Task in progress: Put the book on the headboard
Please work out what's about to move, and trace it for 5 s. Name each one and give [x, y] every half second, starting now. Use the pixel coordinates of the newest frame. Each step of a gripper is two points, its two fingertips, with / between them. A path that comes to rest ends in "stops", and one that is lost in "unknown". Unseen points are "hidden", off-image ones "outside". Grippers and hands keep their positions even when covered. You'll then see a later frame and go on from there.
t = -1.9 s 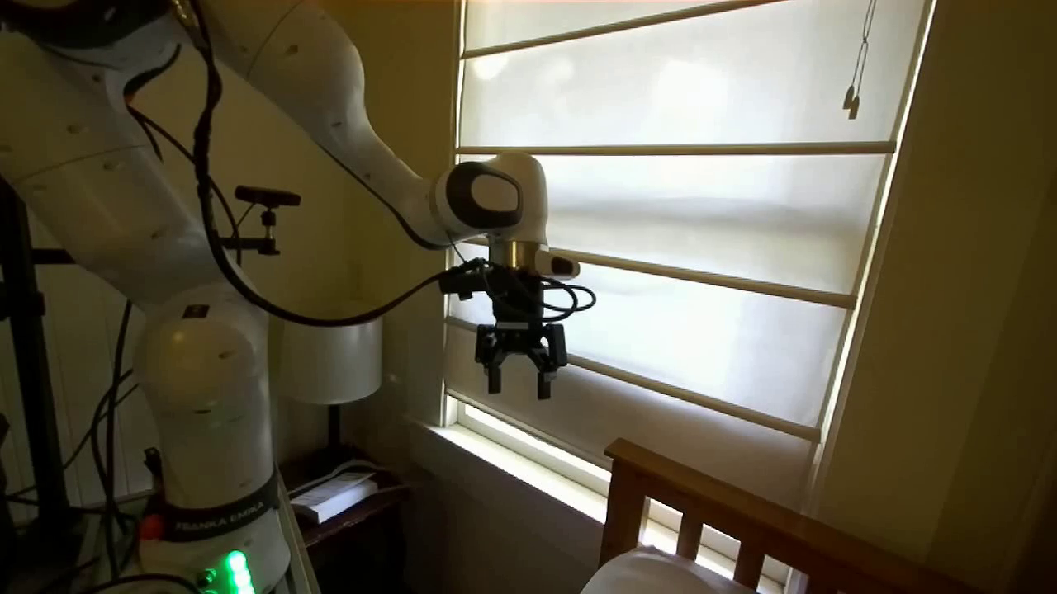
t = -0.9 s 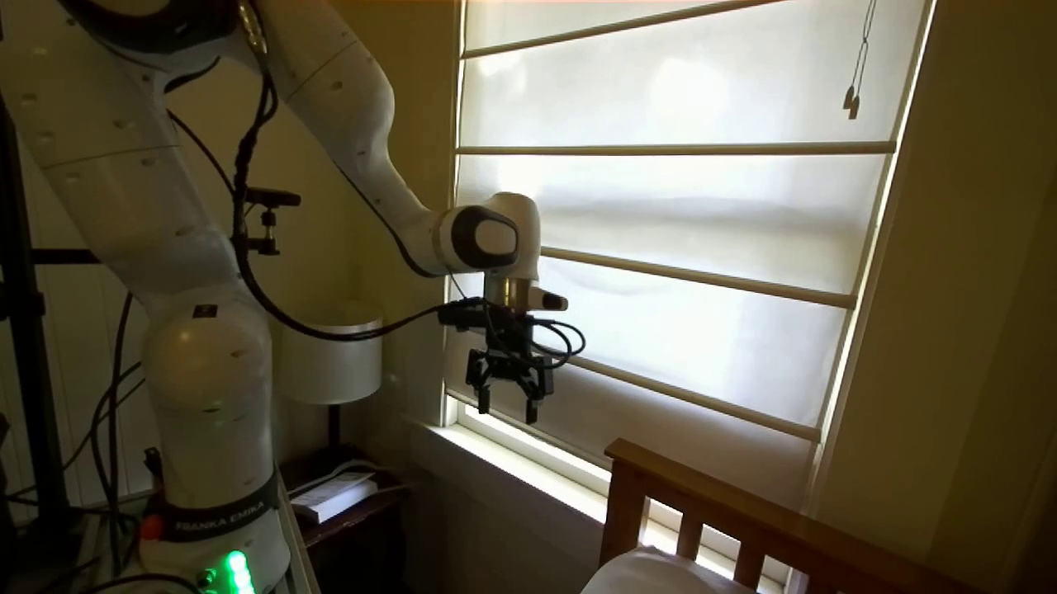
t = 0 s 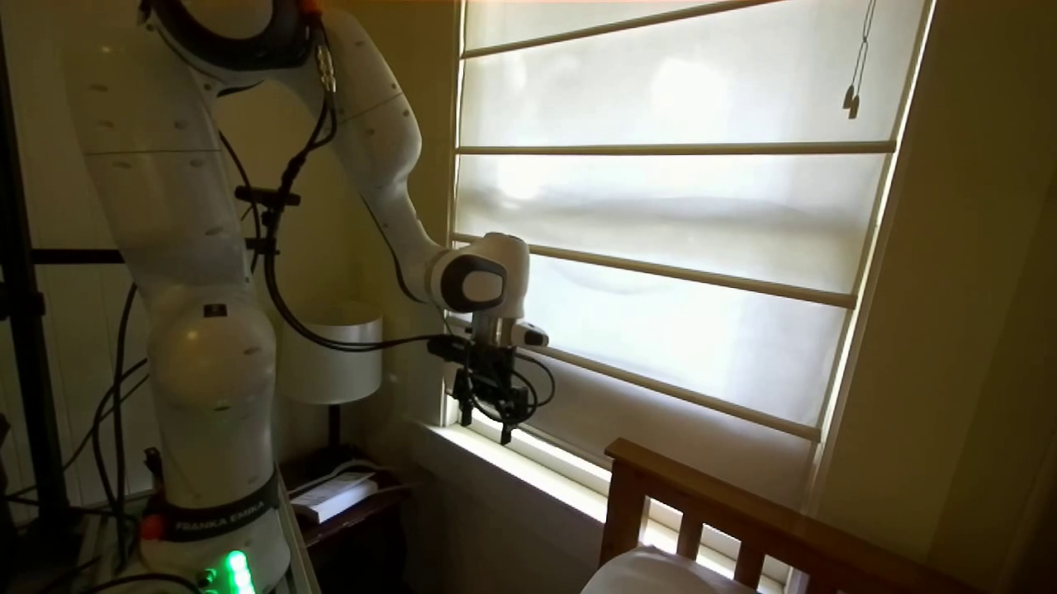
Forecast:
gripper: [506, 442]/[470, 426] [474, 454]/[446, 432] [436, 468]/[414, 442] [413, 483]/[397, 455] [397, 495]/[379, 467] [396, 499]/[379, 469] [375, 514]/[361, 481] [349, 533]/[335, 498] [347, 537]/[333, 501] [352, 539]/[337, 505] [346, 541]/[330, 510]

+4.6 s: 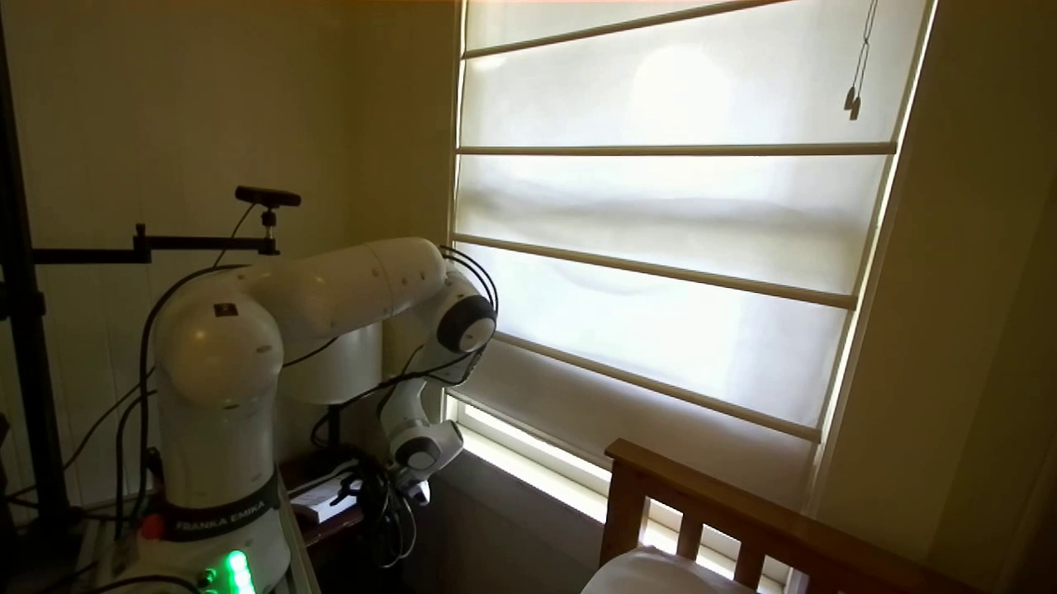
gripper: [350, 539]/[335, 506] [345, 543]/[330, 510] [360, 536]/[344, 506] [384, 504]/[367, 476] [386, 474]/[374, 444] [362, 488]/[357, 453] [356, 496]/[352, 461] [350, 507]/[346, 471] [339, 507]/[335, 471] [337, 514]/[331, 479] [337, 515]/[331, 480]

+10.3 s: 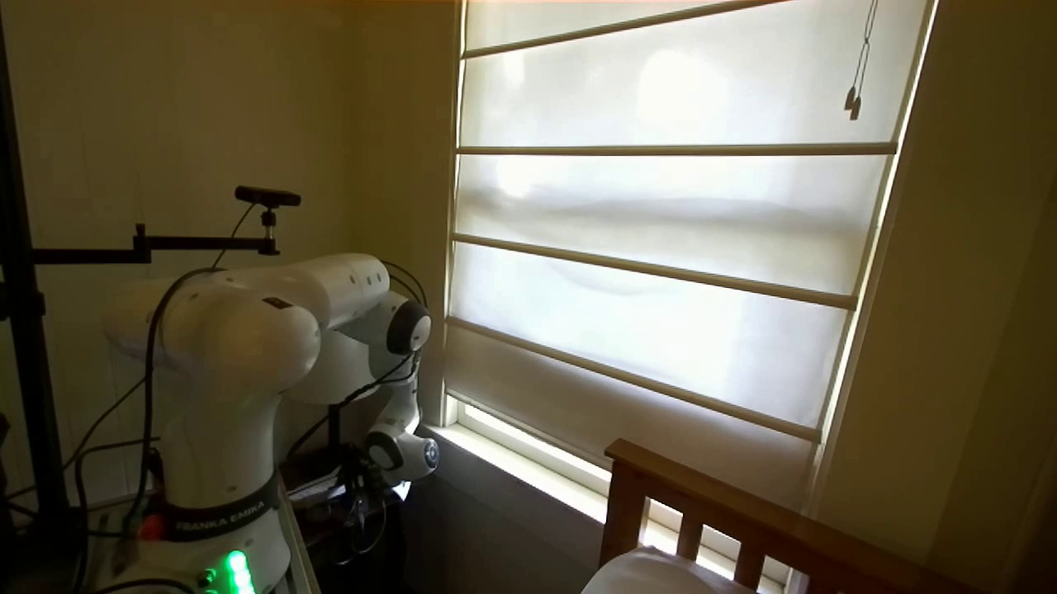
white paperback book: [334, 492] [346, 496] [358, 501] [372, 505] [395, 502] [412, 501] [414, 509] [452, 520] [496, 532] [531, 543] [564, 518]
gripper: [333, 497]/[332, 489] [338, 493]/[336, 485] [363, 495]/[362, 487] [381, 496]/[380, 488] [388, 504]/[387, 495] [406, 502]/[403, 494] [406, 510]/[404, 501] [460, 528]/[456, 520] [526, 530]/[519, 523] [528, 549]/[519, 543] [563, 525]/[552, 520]

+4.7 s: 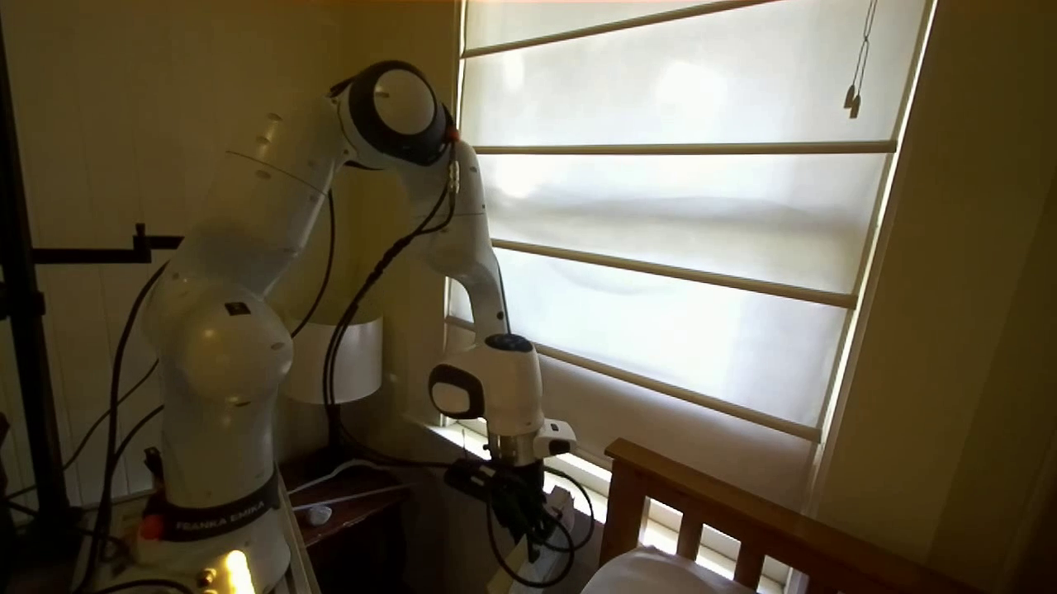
white paperback book: [532, 546] [591, 493] [645, 447] [677, 440] [716, 461] [739, 497] [712, 494] [692, 475] [678, 455] [676, 432] [683, 412]
gripper: [533, 558]/[523, 552] [589, 497]/[578, 492] [644, 447]/[635, 442] [655, 446]/[646, 441] [708, 452]/[698, 452] [730, 486]/[718, 491] [699, 478]/[687, 486] [671, 432]/[660, 440] [667, 429]/[657, 438] [667, 414]/[659, 425] [667, 387]/[664, 399]

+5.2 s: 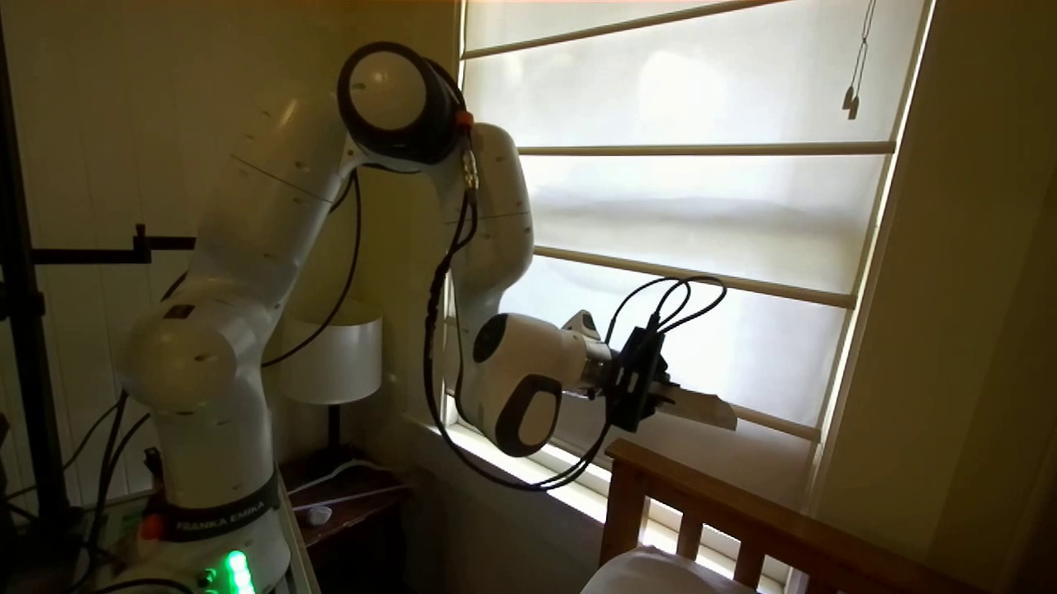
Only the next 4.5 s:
white paperback book: [685, 404] [682, 426] [679, 448] [678, 465] [682, 466] [685, 467] [686, 471] [689, 479] stops
gripper: [673, 386]/[669, 398] [665, 442]/[659, 454] [672, 432]/[667, 444] [667, 448]/[661, 460] [672, 466]/[667, 478] [670, 453]/[666, 465] [667, 460]/[662, 472] [670, 468]/[665, 482] [674, 462]/[658, 502] [685, 450]/[665, 501]

